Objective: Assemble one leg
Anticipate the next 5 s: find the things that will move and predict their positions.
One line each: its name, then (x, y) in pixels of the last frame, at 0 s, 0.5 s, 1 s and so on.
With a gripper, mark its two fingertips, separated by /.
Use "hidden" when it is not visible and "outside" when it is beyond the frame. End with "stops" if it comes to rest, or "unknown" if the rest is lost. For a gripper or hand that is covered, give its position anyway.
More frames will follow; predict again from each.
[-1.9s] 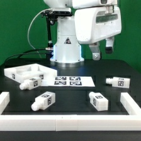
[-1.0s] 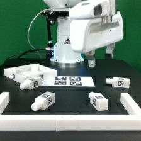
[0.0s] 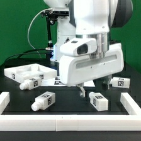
white table leg with tags: (99, 101) (99, 101) (98, 100) (95, 94) (95, 87) (94, 83) (93, 84) (92, 85) (90, 86) stops
gripper: (86, 94)/(104, 89) (87, 96)/(105, 91) (89, 106)/(108, 101) (94, 105)/(102, 102) (92, 85)/(100, 84) (93, 84)/(101, 84) (89, 88)/(97, 88) (83, 86)/(97, 85) (58, 66)/(77, 65) (52, 67)/(70, 65) (27, 65)/(44, 62)

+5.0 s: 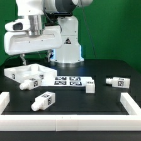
white square tabletop: (31, 73) (31, 73) (31, 73) (31, 73) (29, 74) (29, 73) (35, 64) (46, 61) (56, 61) (66, 64) (78, 75)
gripper: (27, 65)/(44, 62) (18, 67)/(34, 64) (5, 71)/(21, 68) (3, 79)/(19, 75) (7, 79)/(16, 77) (11, 78)/(12, 78) (15, 69)/(16, 68) (27, 63)/(28, 62) (28, 63)/(29, 63) (42, 64)/(44, 64) (44, 66)/(45, 66)

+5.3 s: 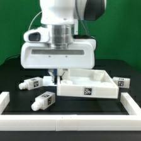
white square tabletop: (87, 84) (90, 86) (94, 97) (96, 101) (103, 106) (102, 106) stops
gripper: (55, 79)/(56, 79) (59, 83)/(61, 83) (61, 96)/(63, 96) (62, 99)/(64, 99) (69, 107)/(71, 107) (65, 104)/(78, 104) (68, 85)/(91, 84) (79, 81)/(102, 80) (82, 77)/(104, 77) (83, 77)/(104, 76) (83, 80)/(104, 81)

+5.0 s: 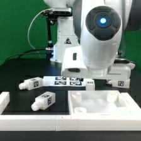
white table leg with tags: (90, 86) (90, 86) (90, 86) hidden hidden hidden (94, 72) (99, 74) (107, 72) (115, 70) (122, 71)
gripper: (83, 80)/(104, 81) (82, 80)/(102, 81) (82, 81)/(101, 82) (82, 83)/(100, 84) (82, 85)/(97, 86) (86, 84)/(94, 84) (90, 73)/(98, 73) (93, 74)/(102, 74) (99, 68)/(109, 68) (109, 65)/(120, 65) (113, 68)/(124, 67)

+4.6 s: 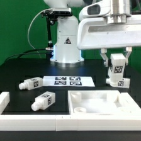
white table leg with tags: (117, 69) (123, 72) (127, 76) (127, 83) (126, 90) (126, 95) (126, 98) stops
gripper: (111, 66)/(121, 65) (116, 68)/(127, 68) (121, 70)/(132, 69) (120, 79)/(131, 79) (118, 85)/(129, 85) (121, 90)/(131, 89) (120, 94)/(130, 93) (114, 90)/(133, 88) (114, 90)/(138, 88) (118, 90)/(136, 89) (121, 90)/(133, 91)

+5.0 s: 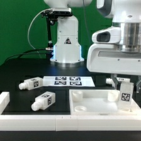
gripper: (121, 90)/(133, 91) (122, 90)/(131, 93) (112, 91)/(136, 94) (111, 93)/(137, 93) (122, 93)/(139, 92) (121, 93)/(133, 94) (123, 92)/(132, 95) (115, 94)/(136, 95) (113, 94)/(139, 92) (119, 93)/(136, 92) (121, 93)/(132, 94)

